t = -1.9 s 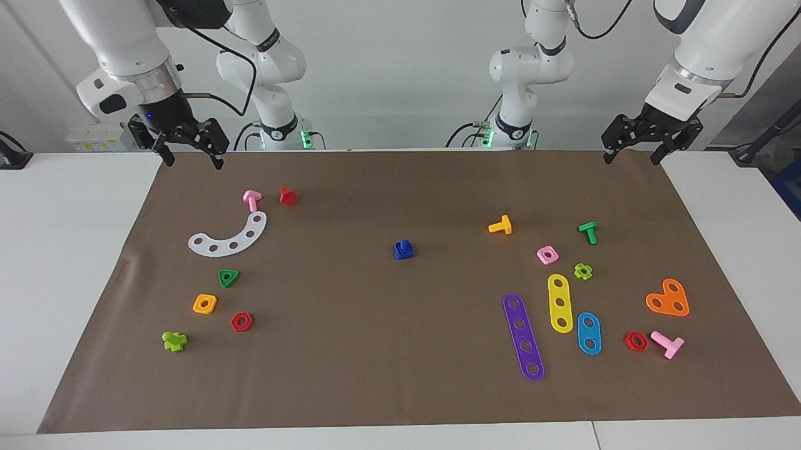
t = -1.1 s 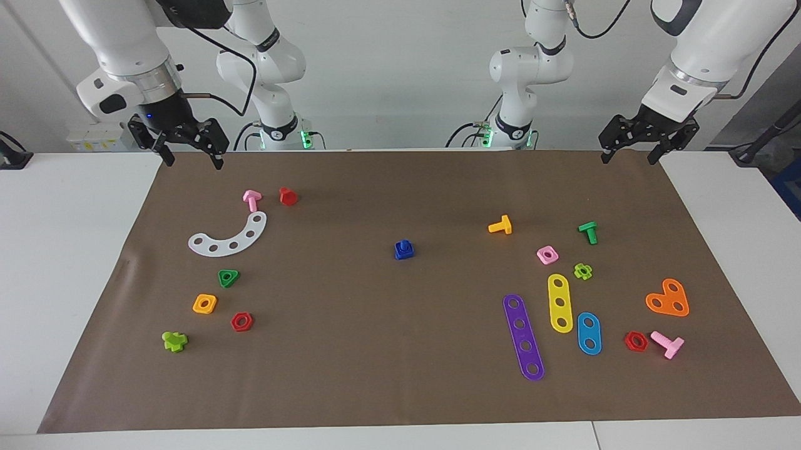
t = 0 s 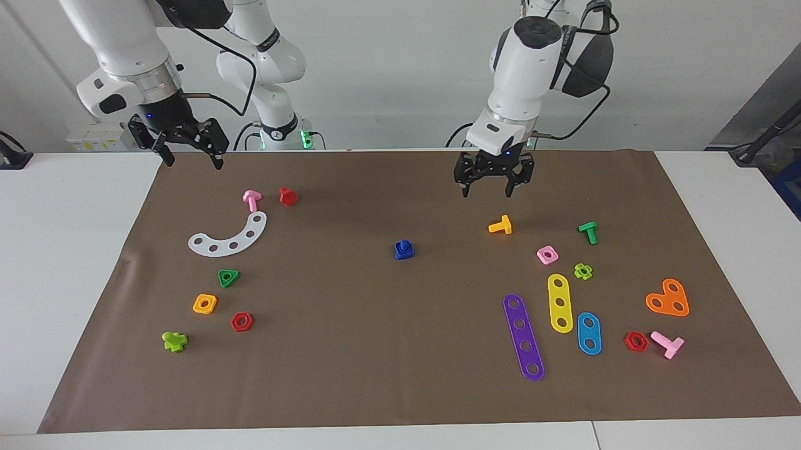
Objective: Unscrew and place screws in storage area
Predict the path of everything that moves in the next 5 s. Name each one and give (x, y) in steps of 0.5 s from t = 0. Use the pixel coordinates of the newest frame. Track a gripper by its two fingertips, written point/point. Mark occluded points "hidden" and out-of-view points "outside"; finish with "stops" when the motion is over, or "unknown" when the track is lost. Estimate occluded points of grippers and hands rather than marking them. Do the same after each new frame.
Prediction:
blue square nut: (403, 248) (403, 248) (403, 248) (403, 248) (403, 248) (405, 248) (406, 245) (409, 237) (431, 245) (491, 267) (511, 268)
robot's left gripper: (456, 198)/(495, 198) (423, 217)/(459, 216) (404, 237)/(438, 235) (392, 254)/(422, 252) (393, 255)/(417, 252) (394, 254)/(415, 252) (396, 255)/(412, 254) (400, 244)/(417, 242) (433, 255)/(450, 252) (499, 277)/(516, 277) (506, 269)/(522, 269)

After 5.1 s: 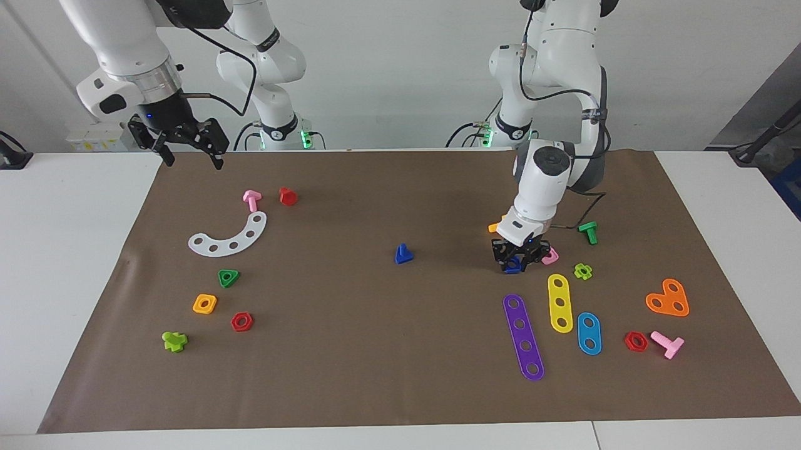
robot's left gripper: (505, 269)/(525, 269) (509, 266)/(544, 266) (550, 227)/(590, 228) (604, 183)/(652, 185) (608, 167)/(655, 169) stops
robot's right gripper: (172, 163)/(218, 166) (172, 163)/(218, 166) (172, 163)/(218, 166) (172, 163)/(218, 166) (172, 163)/(218, 166) (173, 164)/(219, 166) (226, 170)/(271, 171) (338, 209)/(379, 210) (383, 241)/(419, 241) (387, 251)/(417, 250) (395, 250)/(414, 250)

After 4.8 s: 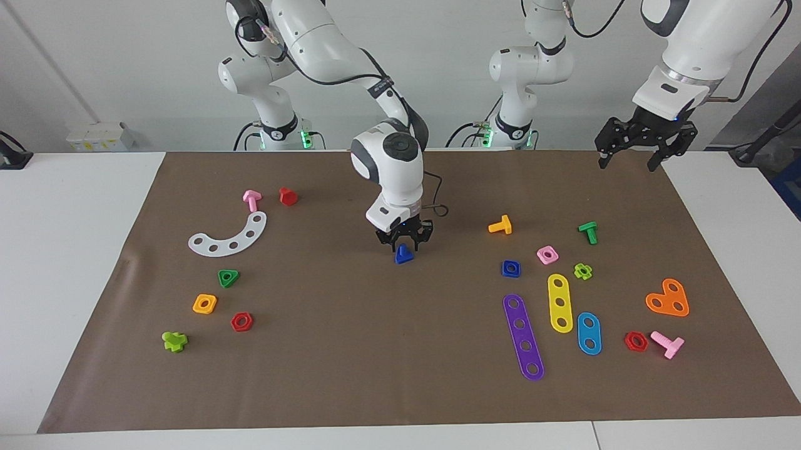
blue triangular-head screw: (403, 254) (403, 254) (403, 254) (403, 254) (403, 254) (403, 254) (399, 254) (343, 239) (257, 233) (237, 256) (258, 271)
robot's right gripper: (394, 250)/(416, 249) (395, 251)/(412, 250) (396, 253)/(413, 252) (395, 254)/(412, 253) (395, 254)/(412, 253) (397, 255)/(409, 254) (394, 254)/(401, 254) (332, 230)/(340, 230) (242, 228)/(251, 228) (230, 255)/(239, 254) (253, 271)/(261, 271)

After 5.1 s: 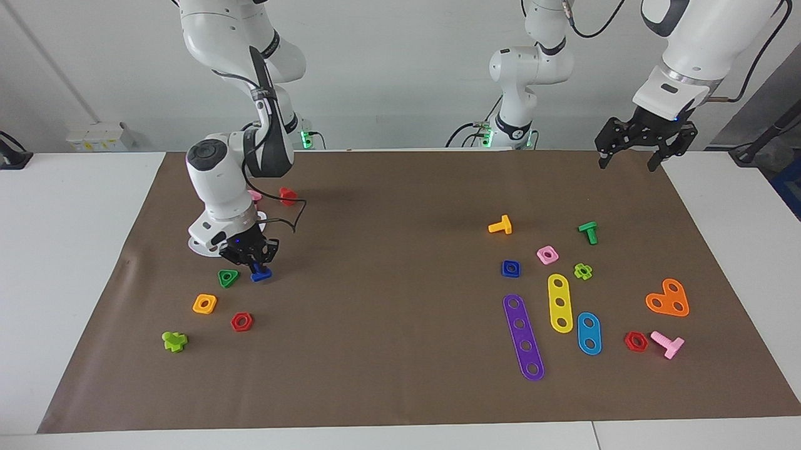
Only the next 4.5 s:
robot's right gripper: (255, 271)/(263, 271) (261, 272)/(268, 272) (254, 273)/(281, 272) (226, 258)/(265, 257) (186, 204)/(229, 206) (159, 161)/(204, 164) (167, 158)/(211, 161) (174, 161)/(218, 164) stops

